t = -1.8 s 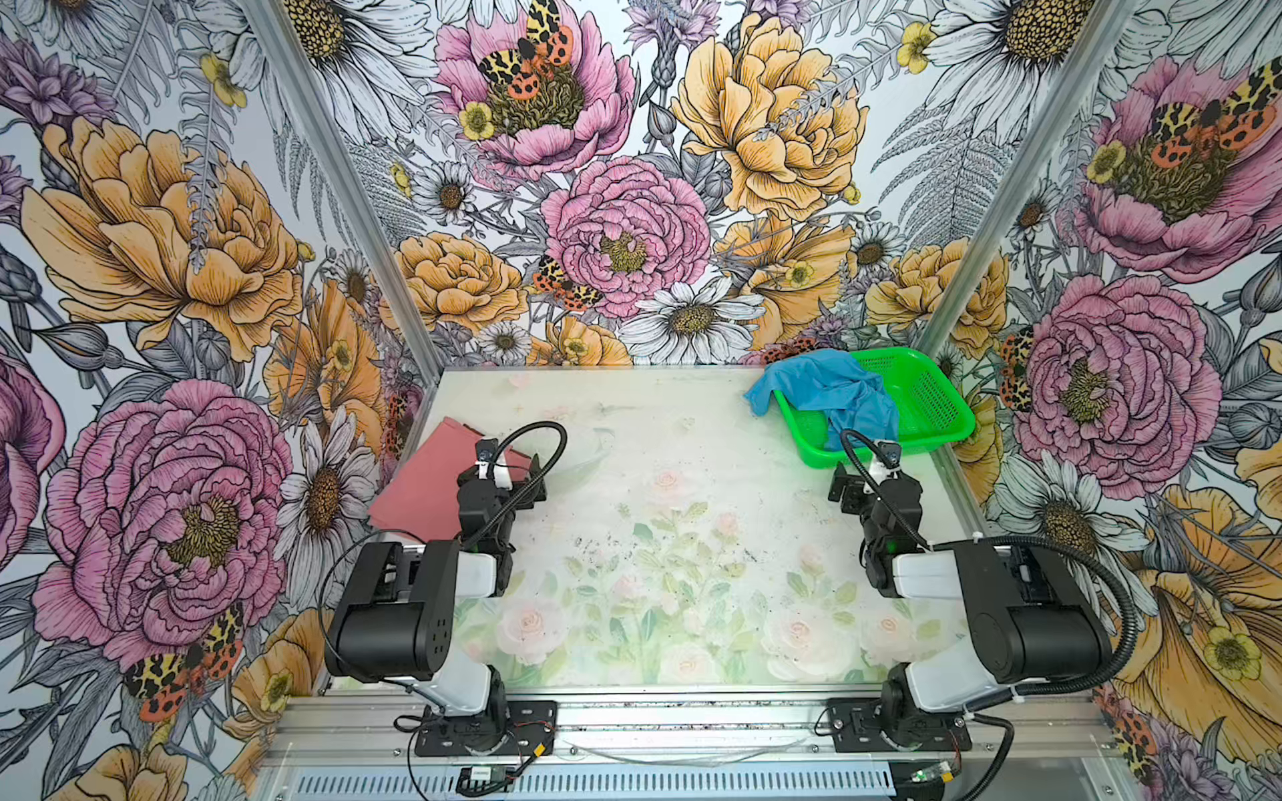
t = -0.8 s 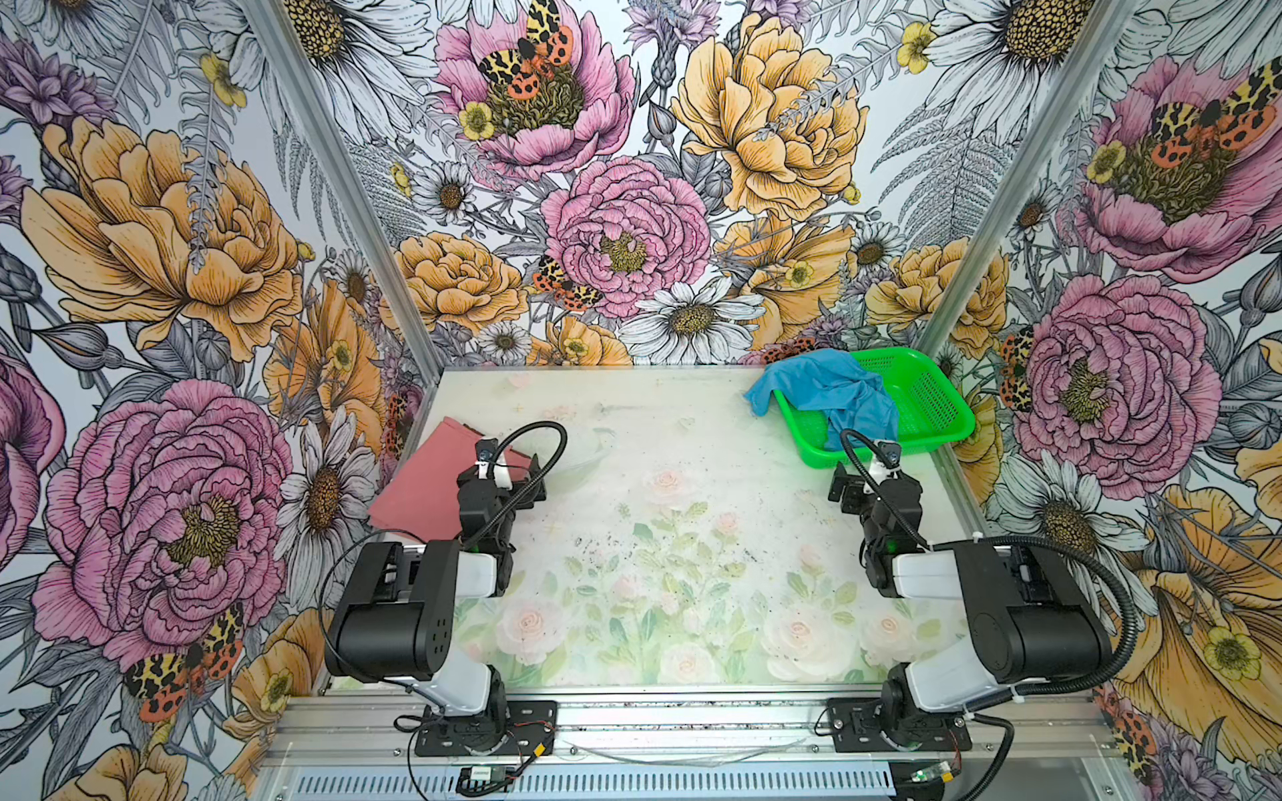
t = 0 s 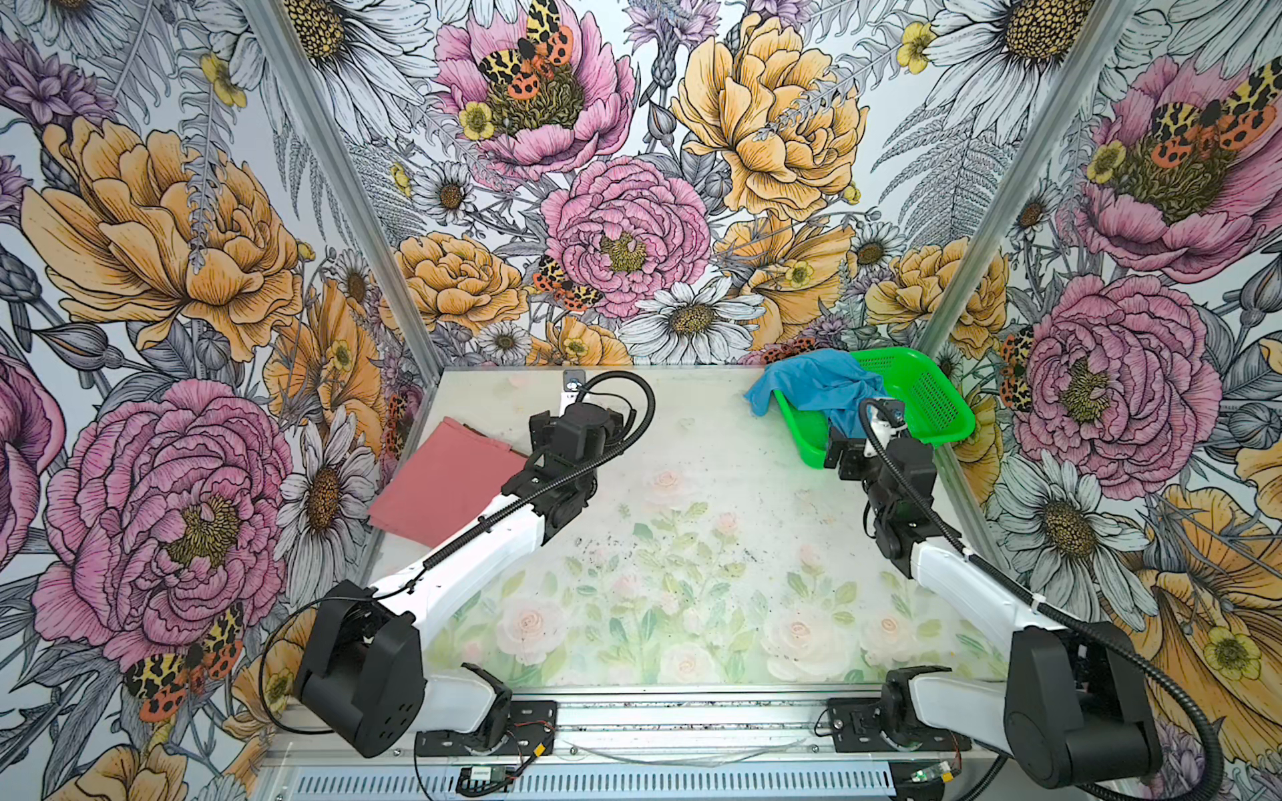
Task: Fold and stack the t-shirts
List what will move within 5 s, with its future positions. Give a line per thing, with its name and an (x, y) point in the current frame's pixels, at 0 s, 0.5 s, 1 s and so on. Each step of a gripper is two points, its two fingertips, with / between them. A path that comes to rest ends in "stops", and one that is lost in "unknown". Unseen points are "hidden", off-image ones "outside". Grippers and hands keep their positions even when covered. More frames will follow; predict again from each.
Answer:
blue t-shirt: (827, 392) (827, 392) (827, 392) (826, 389) (778, 347) (726, 449) (684, 518) (667, 529) (667, 529) (667, 529) (681, 545)
robot's left gripper: (551, 413)/(607, 412) (611, 477)/(665, 488) (611, 502)/(666, 513) (600, 499)/(656, 509) (551, 467)/(606, 461) (541, 464)/(593, 454) (532, 470)/(582, 458) (538, 499)/(585, 483) (546, 511)/(591, 493) stops
robot's right gripper: (833, 428)/(887, 431) (811, 394)/(852, 401) (844, 391)/(879, 402) (861, 365)/(862, 365) (791, 280)/(792, 279) (744, 398)/(745, 398) (677, 421)/(695, 412) (691, 498)/(722, 485) (663, 514)/(690, 500) (656, 501)/(658, 500) (703, 501)/(712, 494)

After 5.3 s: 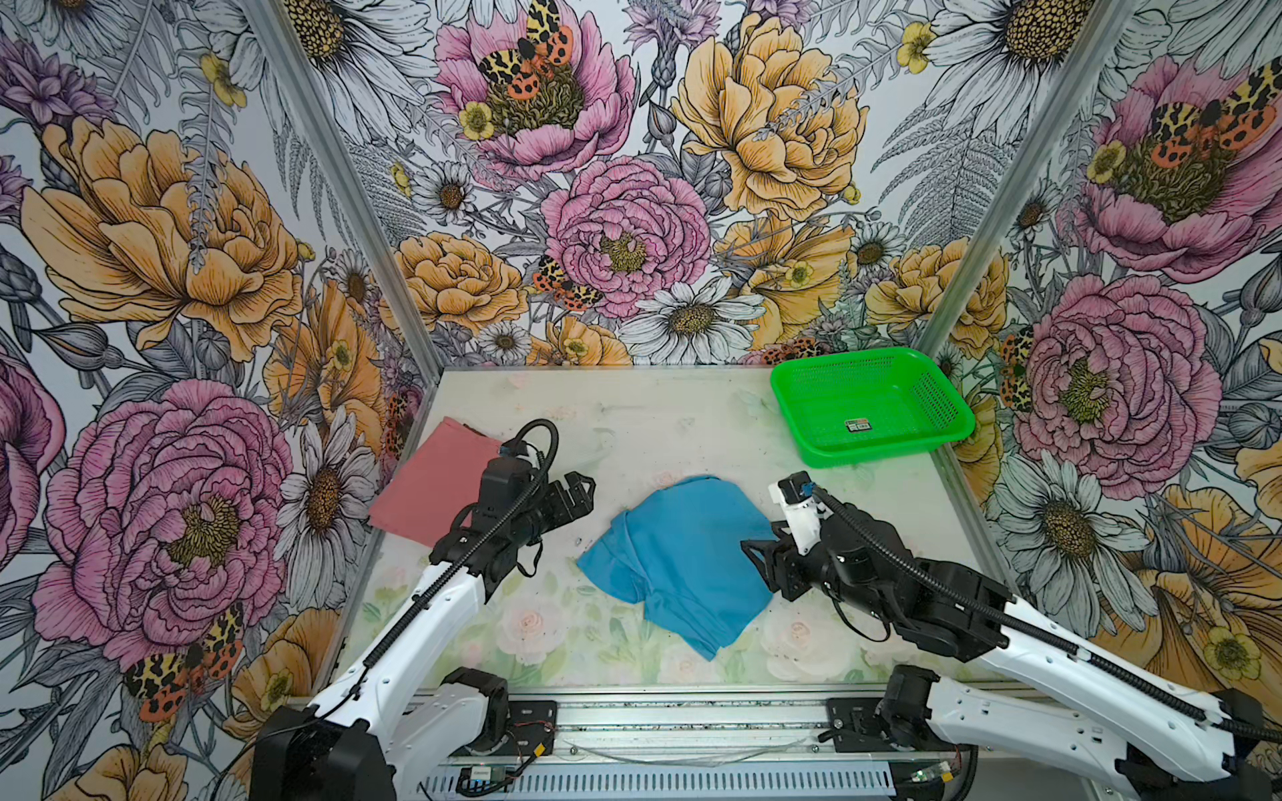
blue t-shirt: (693, 559) (693, 559) (693, 559) (693, 557) (697, 540) (734, 531) (742, 529) (743, 486) (743, 415) (757, 475) (745, 489)
robot's left gripper: (550, 502)/(593, 483) (551, 498)/(593, 480) (552, 497)/(594, 479) (552, 497)/(594, 479) (574, 519)/(616, 503) (630, 565)/(673, 561) (660, 576)/(687, 579) (618, 450)/(619, 450) (570, 351)/(571, 351) (561, 485)/(615, 493) (637, 578)/(675, 578)
robot's right gripper: (741, 545)/(769, 528) (690, 643)/(706, 625) (684, 673)/(699, 655) (700, 653)/(701, 652) (791, 505)/(793, 505) (880, 485)/(882, 485) (909, 496)/(911, 496) (894, 473)/(896, 473) (919, 357)/(921, 357) (914, 450)/(916, 450) (881, 520)/(883, 520)

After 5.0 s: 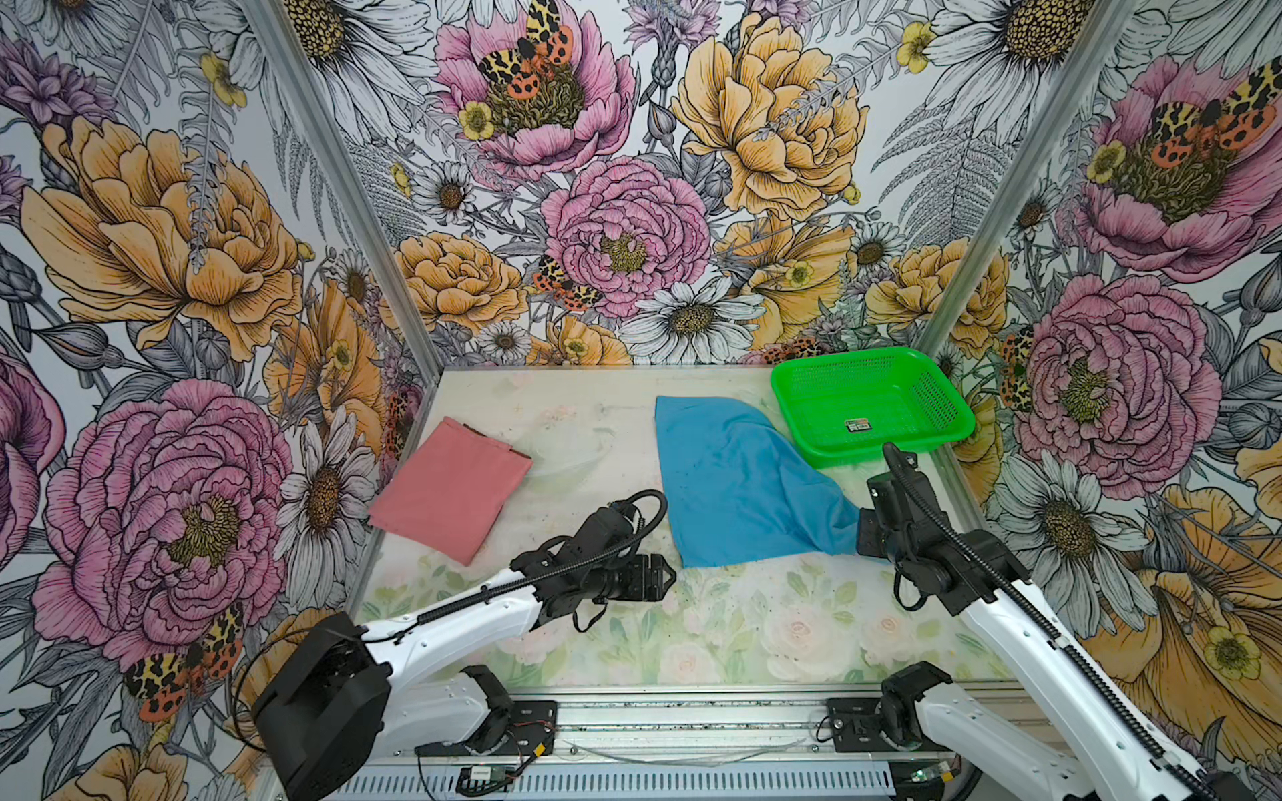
blue t-shirt: (745, 489) (745, 489) (745, 489) (745, 489) (745, 489) (745, 489) (745, 489) (745, 487) (745, 482) (711, 444) (666, 426)
robot's left gripper: (637, 578)/(675, 578) (695, 570)/(703, 570) (688, 563)/(707, 563) (686, 571)/(703, 573) (682, 562)/(702, 564) (678, 554)/(697, 558) (679, 558)/(697, 564) (678, 562)/(697, 570) (673, 565)/(673, 565) (568, 367)/(569, 367) (471, 338)/(473, 338)
robot's right gripper: (881, 520)/(883, 520) (885, 519)/(887, 520) (885, 518)/(886, 519) (884, 518)/(886, 518) (882, 517)/(884, 517) (882, 515)/(884, 516) (885, 515)/(887, 515) (884, 515)/(886, 515) (875, 515)/(877, 515) (846, 384)/(847, 384) (894, 361)/(896, 361)

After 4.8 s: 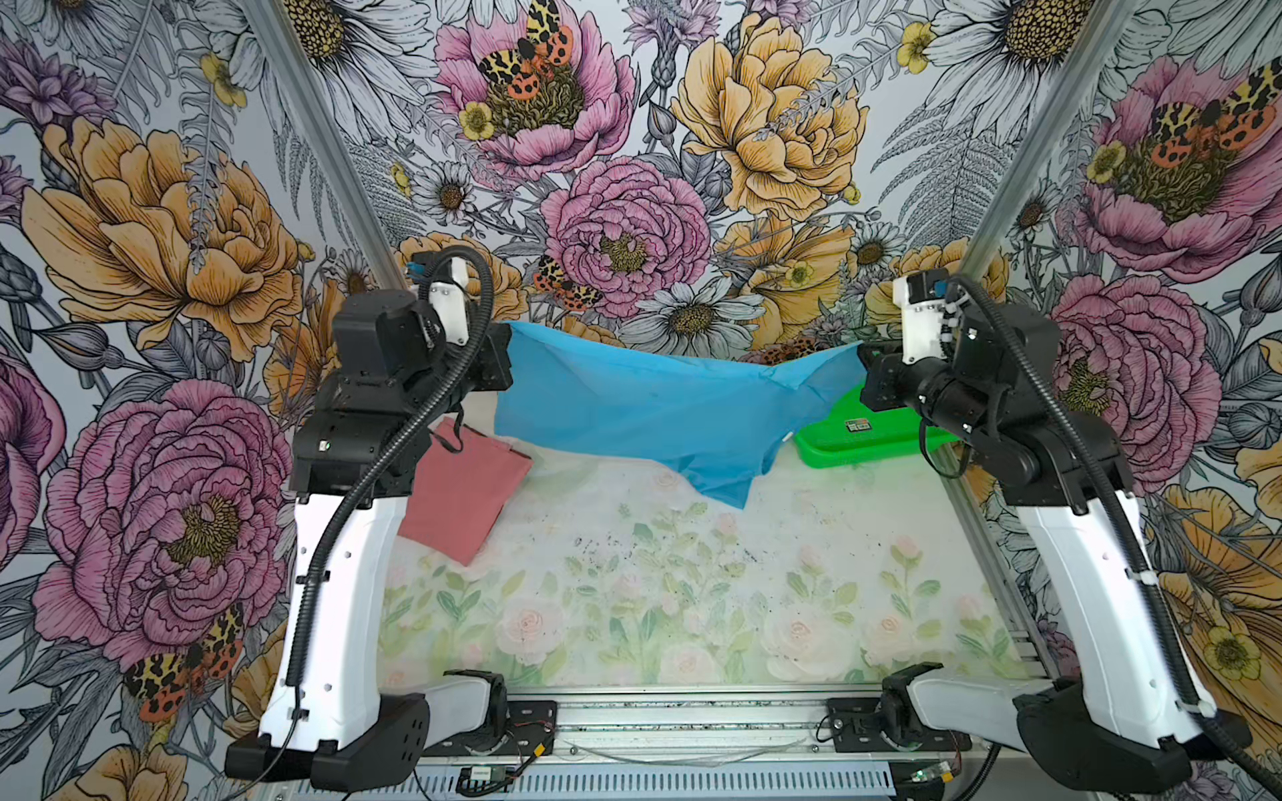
blue t-shirt: (665, 407) (667, 449) (665, 400) (688, 452) (698, 493) (684, 506) (675, 503) (664, 508) (659, 511) (677, 480) (679, 450)
robot's left gripper: (509, 330)/(510, 330) (494, 332)/(495, 332) (513, 292)/(514, 292) (515, 425)/(516, 424) (573, 560)/(574, 559) (557, 569)/(558, 568) (545, 549)/(546, 549) (529, 548)/(530, 548) (529, 547)/(529, 547) (541, 473)/(542, 472) (526, 393)/(527, 392)
robot's right gripper: (861, 348)/(863, 348) (895, 333)/(896, 333) (838, 262)/(839, 262) (848, 412)/(849, 412) (825, 587)/(827, 588) (827, 567)/(829, 567) (776, 503)/(778, 503) (747, 544)/(749, 544) (757, 543)/(759, 543) (761, 461)/(763, 461) (821, 394)/(822, 394)

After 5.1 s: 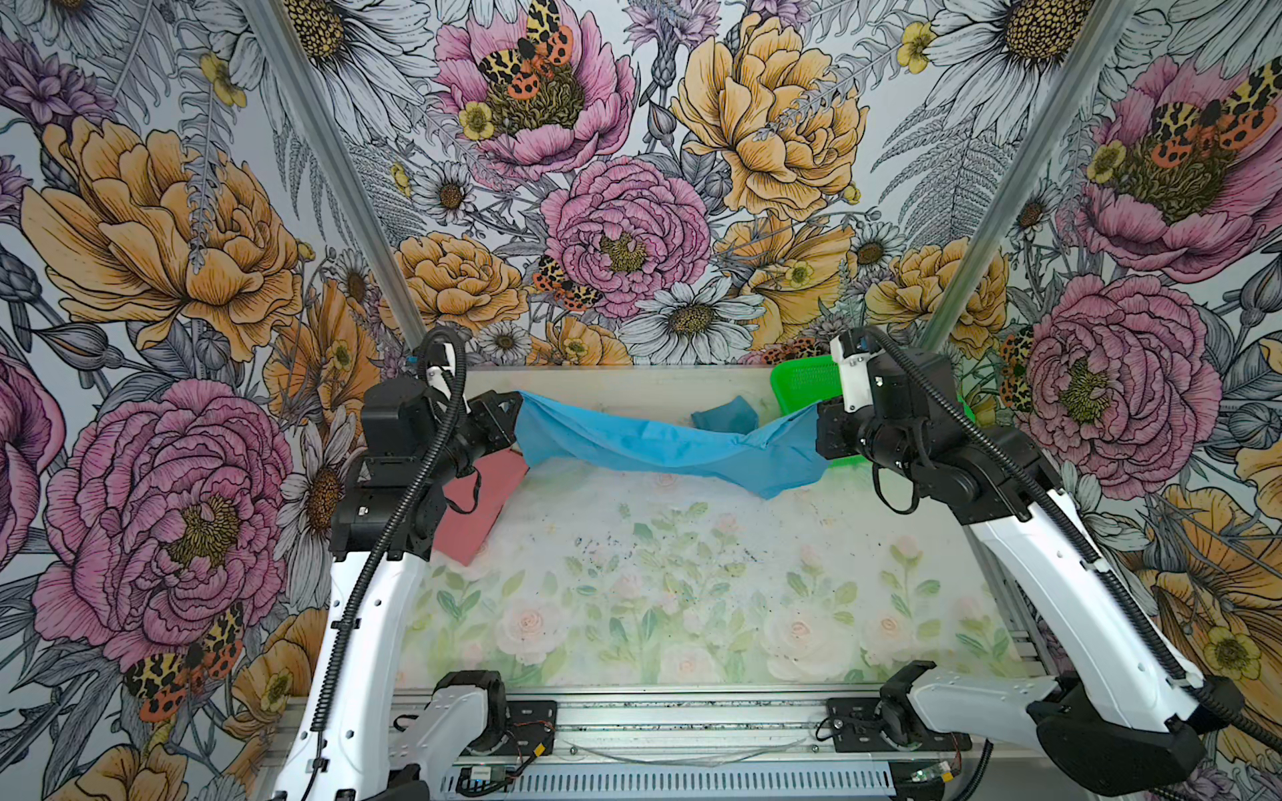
blue t-shirt: (677, 443) (672, 489) (671, 511) (663, 523) (657, 507) (667, 453) (664, 403) (677, 441) (679, 411) (680, 382) (681, 420)
robot's left gripper: (518, 398)/(519, 397) (521, 499)/(522, 499) (537, 542)/(538, 541) (561, 562)/(562, 561) (574, 555)/(575, 554) (567, 421)/(568, 421) (424, 307)/(425, 307) (415, 315)/(416, 315) (514, 339)/(515, 338) (494, 280)/(495, 280) (559, 482)/(560, 482)
robot's right gripper: (820, 407)/(822, 407) (819, 540)/(821, 540) (801, 590)/(802, 590) (773, 595)/(775, 595) (763, 548)/(765, 548) (756, 453)/(758, 453) (881, 340)/(883, 339) (978, 328)/(980, 328) (793, 312)/(794, 312) (827, 272)/(828, 272) (821, 516)/(823, 516)

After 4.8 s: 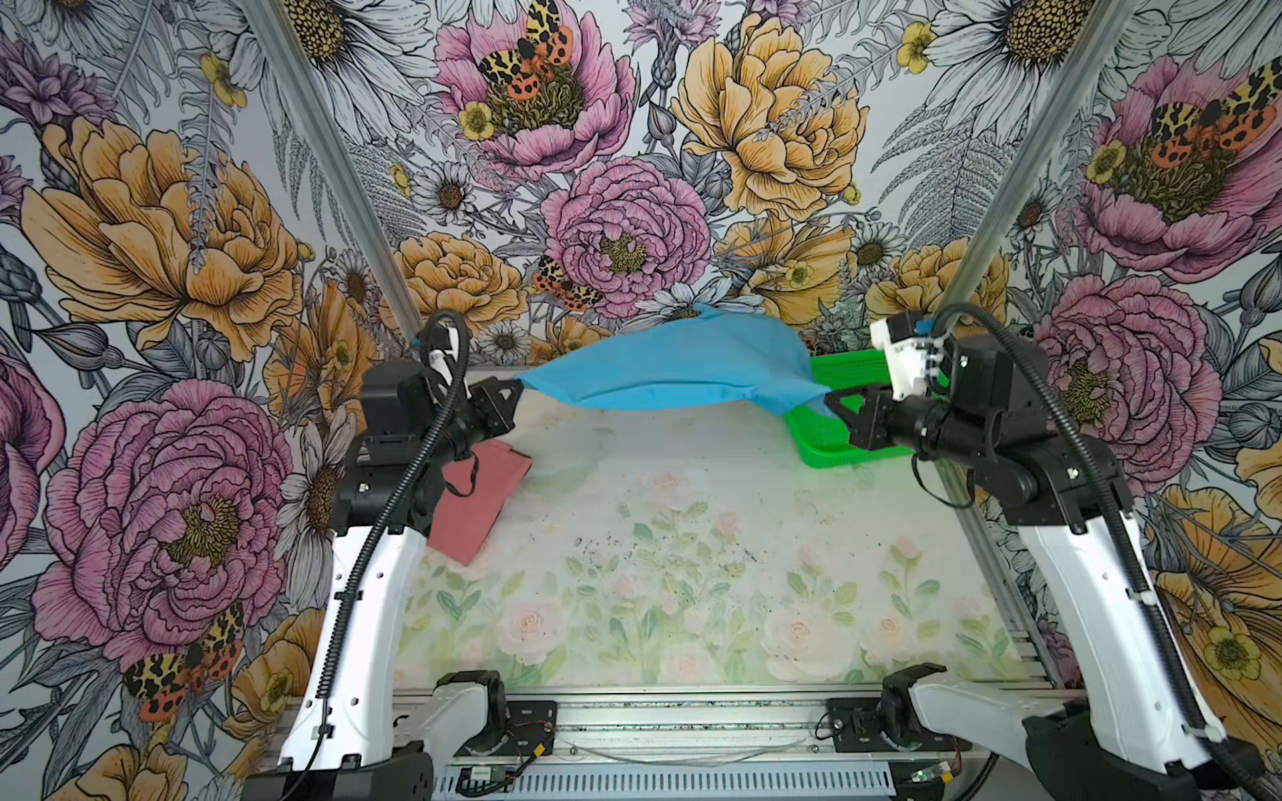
blue t-shirt: (681, 364) (681, 503) (681, 503) (683, 498) (686, 491) (687, 486) (687, 485) (687, 485) (686, 485) (684, 486) (675, 491)
robot's left gripper: (520, 384)/(521, 384) (564, 563)/(565, 562) (548, 577)/(549, 576) (550, 540)/(552, 539) (560, 499)/(561, 499) (558, 495)/(559, 494) (542, 497)/(566, 481) (521, 535)/(556, 509) (537, 548)/(562, 528) (554, 540)/(555, 539) (530, 539)/(531, 538)
robot's right gripper: (828, 396)/(830, 396) (811, 590)/(812, 590) (806, 608)/(808, 609) (804, 536)/(806, 536) (794, 496)/(795, 497) (788, 466)/(789, 466) (771, 460)/(799, 459) (799, 515)/(848, 524) (817, 540)/(857, 555) (821, 541)/(823, 542) (837, 535)/(839, 535)

